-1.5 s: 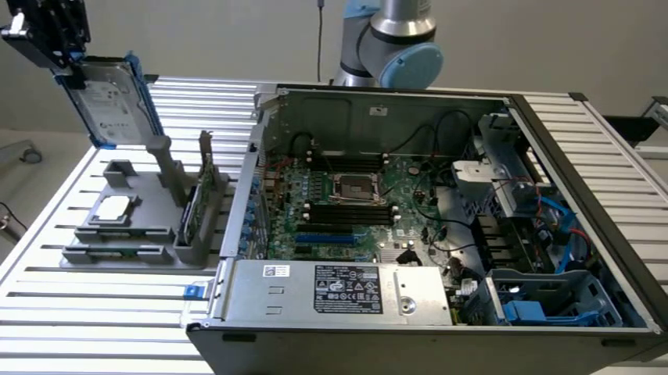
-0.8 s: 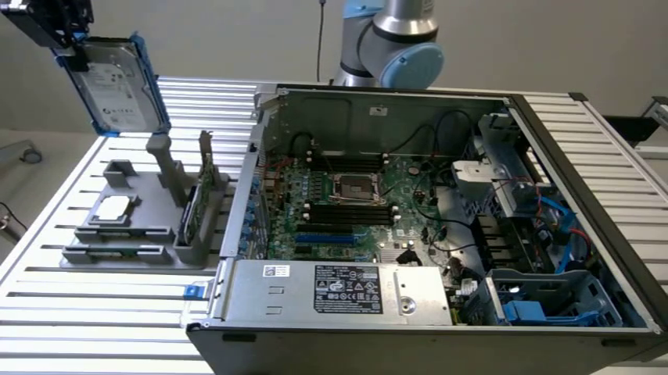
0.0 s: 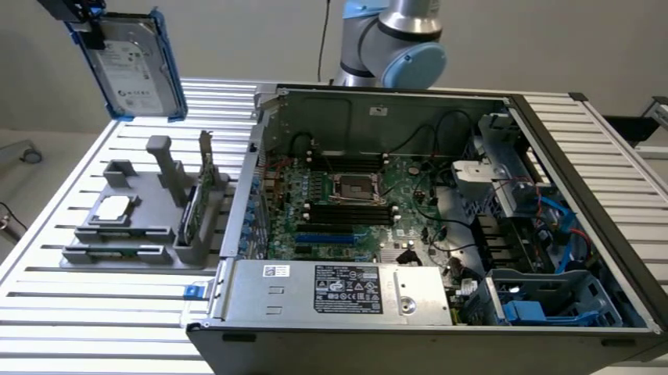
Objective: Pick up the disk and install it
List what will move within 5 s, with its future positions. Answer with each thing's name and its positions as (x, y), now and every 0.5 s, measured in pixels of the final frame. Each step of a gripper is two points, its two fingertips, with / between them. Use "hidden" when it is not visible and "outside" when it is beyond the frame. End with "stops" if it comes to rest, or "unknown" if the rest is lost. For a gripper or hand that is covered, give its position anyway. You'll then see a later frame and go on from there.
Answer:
hard disk in blue caddy: (128, 67) (144, 63) (160, 58) (176, 55) (194, 55) (211, 53) (228, 49) (245, 45) (262, 42) (279, 41) (296, 43)
gripper: (108, 44)/(102, 52) (122, 36)/(115, 44) (138, 33)/(132, 41) (155, 34)/(149, 42) (172, 34)/(167, 42) (187, 30)/(183, 38) (203, 23)/(200, 31) (220, 16)/(217, 24) (237, 10)/(234, 18) (252, 10)/(251, 18) (266, 13)/(265, 21)

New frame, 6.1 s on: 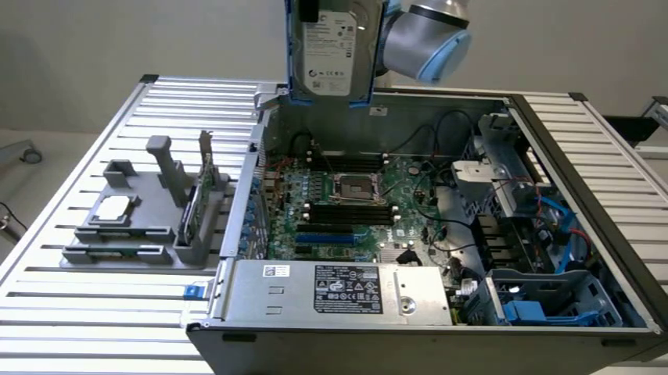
hard disk in blue caddy: (334, 48) (351, 51) (368, 55) (385, 59) (403, 65) (421, 71) (437, 77) (453, 85) (470, 93) (486, 102) (503, 110)
gripper: (309, 16)/(309, 25) (328, 20)/(329, 29) (344, 25)/(346, 34) (360, 30)/(362, 40) (376, 36)/(379, 46) (393, 42)/(397, 53) (409, 49)/(413, 61) (425, 57)/(430, 69) (441, 65)/(448, 77) (458, 73)/(465, 87) (475, 83)/(483, 97)

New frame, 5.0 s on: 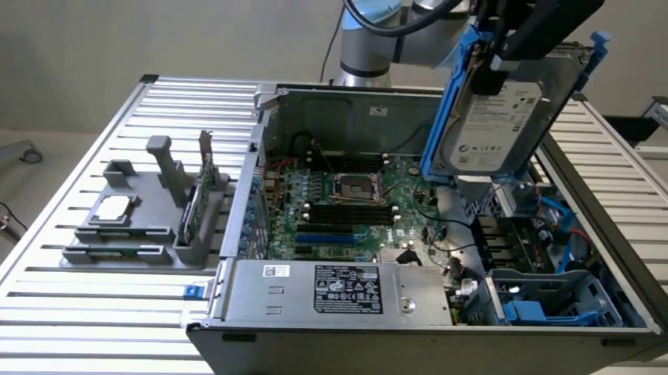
hard disk in blue caddy: (503, 110) (521, 122) (539, 133) (557, 144) (578, 163) (601, 187) (607, 196) (613, 205) (619, 214) (622, 219) (617, 217)
gripper: (475, 83)/(483, 97) (492, 93)/(502, 109) (509, 105)/(520, 122) (528, 118)/(541, 136) (549, 132)/(563, 152) (577, 151)/(594, 173) (605, 169)/(625, 194) (627, 177)/(648, 203) (633, 185)/(655, 211) (630, 188)/(651, 214) (624, 190)/(644, 216)

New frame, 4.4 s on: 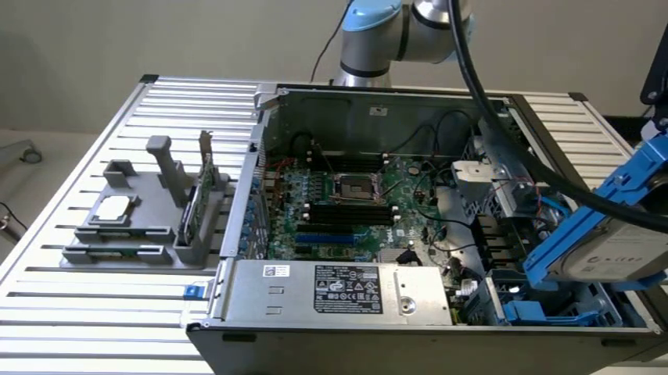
hard disk in blue caddy: (623, 220) (618, 217) (615, 218) (611, 219) (600, 219) (595, 218) (592, 216) (590, 214) stops
gripper: (630, 187)/(652, 214) (625, 189)/(645, 216) (620, 190)/(640, 217) (615, 193)/(634, 219) (602, 195)/(620, 221) (589, 188)/(606, 213) stops

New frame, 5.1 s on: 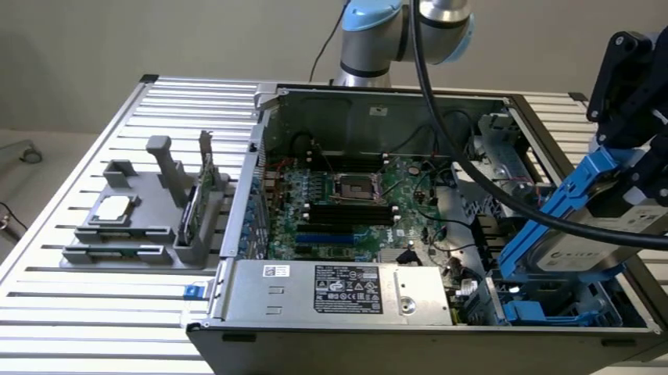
hard disk in blue caddy: (587, 219) (586, 220) (585, 222) (584, 224) (585, 227) (588, 232) (584, 236) (582, 238) stops
gripper: (584, 192)/(600, 216) (578, 198)/(593, 222) (578, 199)/(594, 223) (579, 200)/(594, 224) (583, 201)/(599, 224) (583, 206)/(599, 230) (579, 211)/(594, 234) (577, 214)/(592, 237) (576, 215)/(590, 239) stops

